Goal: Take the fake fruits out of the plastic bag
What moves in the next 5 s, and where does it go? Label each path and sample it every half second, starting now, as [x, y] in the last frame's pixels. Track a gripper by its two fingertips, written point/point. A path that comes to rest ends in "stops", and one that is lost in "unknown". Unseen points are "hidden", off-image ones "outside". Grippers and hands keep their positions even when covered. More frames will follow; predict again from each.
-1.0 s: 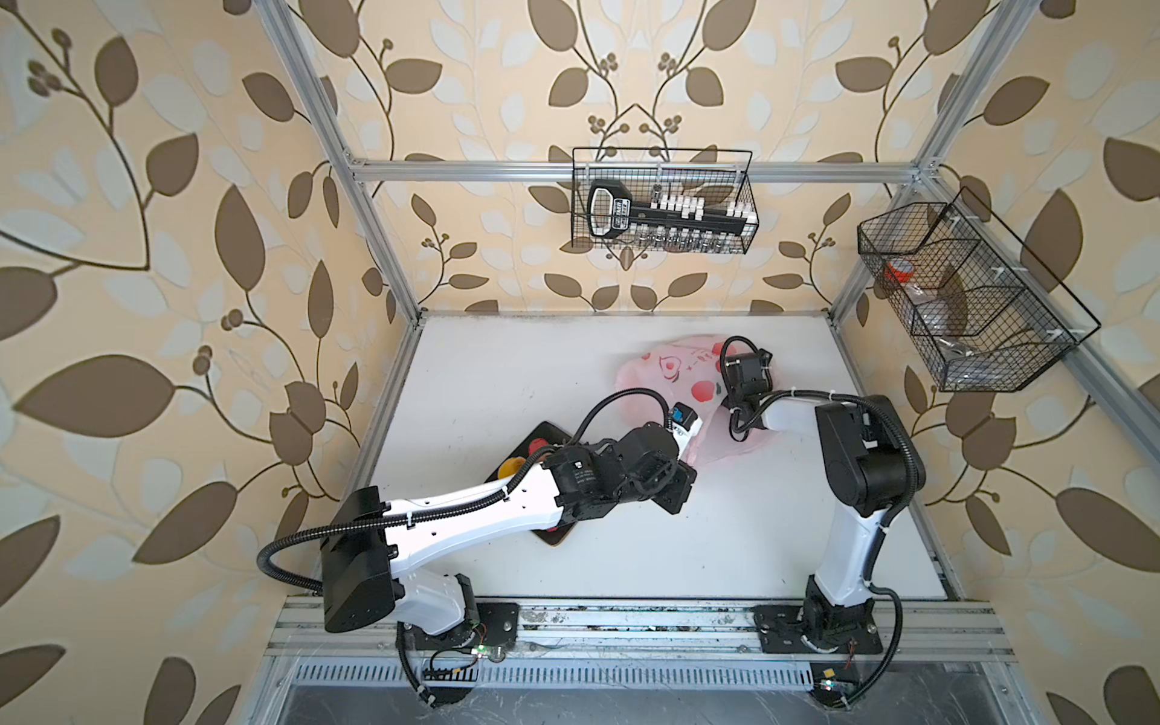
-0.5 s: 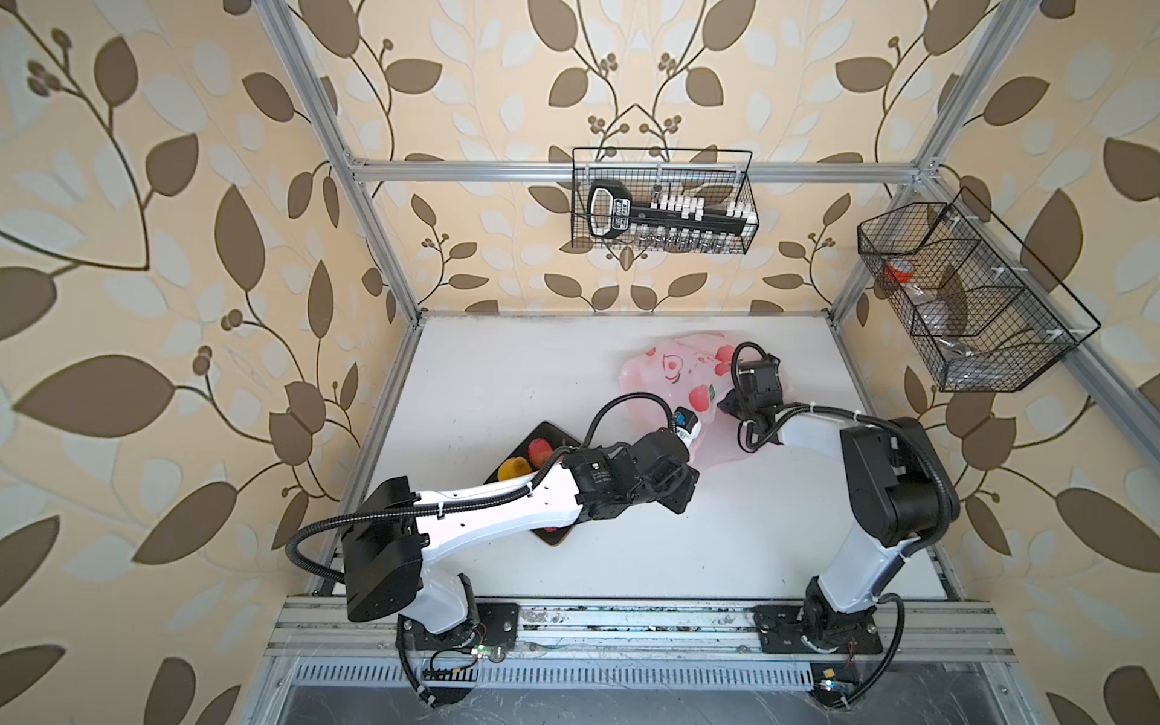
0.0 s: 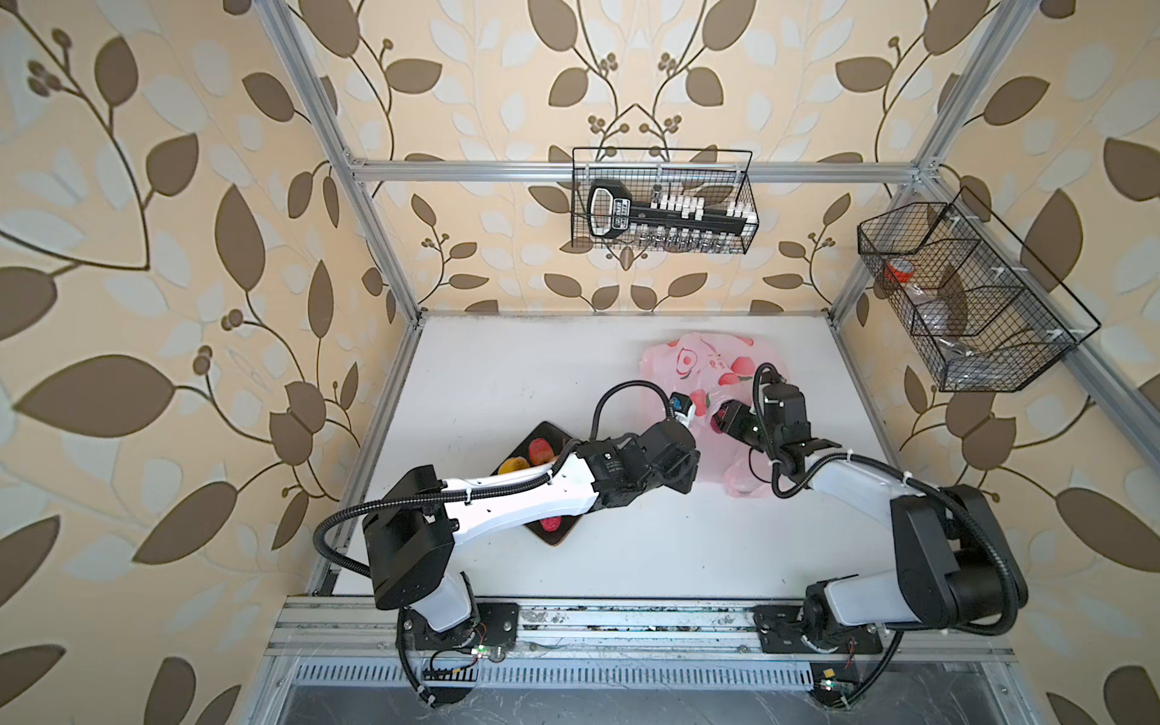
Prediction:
red-yellow fake apple: [725, 420] [736, 443] [765, 420] [692, 409] [557, 472] hidden hidden [540, 475] stops
left gripper: [692, 453]/[700, 462] [690, 445]/[697, 454] [696, 483]/[703, 497] [588, 438]/[624, 436] [472, 442]/[506, 428] [426, 456]/[458, 438] [413, 460]/[442, 442] [438, 439]/[467, 424] [461, 418]/[490, 411] [466, 411]/[497, 408] [464, 422]/[502, 420]
right gripper: [714, 428]/[725, 404] [727, 451]/[726, 430] [752, 431]/[756, 408] [683, 428]/[678, 403] [548, 485]/[557, 460] [530, 485]/[548, 465] [526, 482]/[551, 464] [587, 474]/[583, 438] [690, 451]/[697, 423] [758, 435]/[787, 420] [758, 431]/[787, 419]

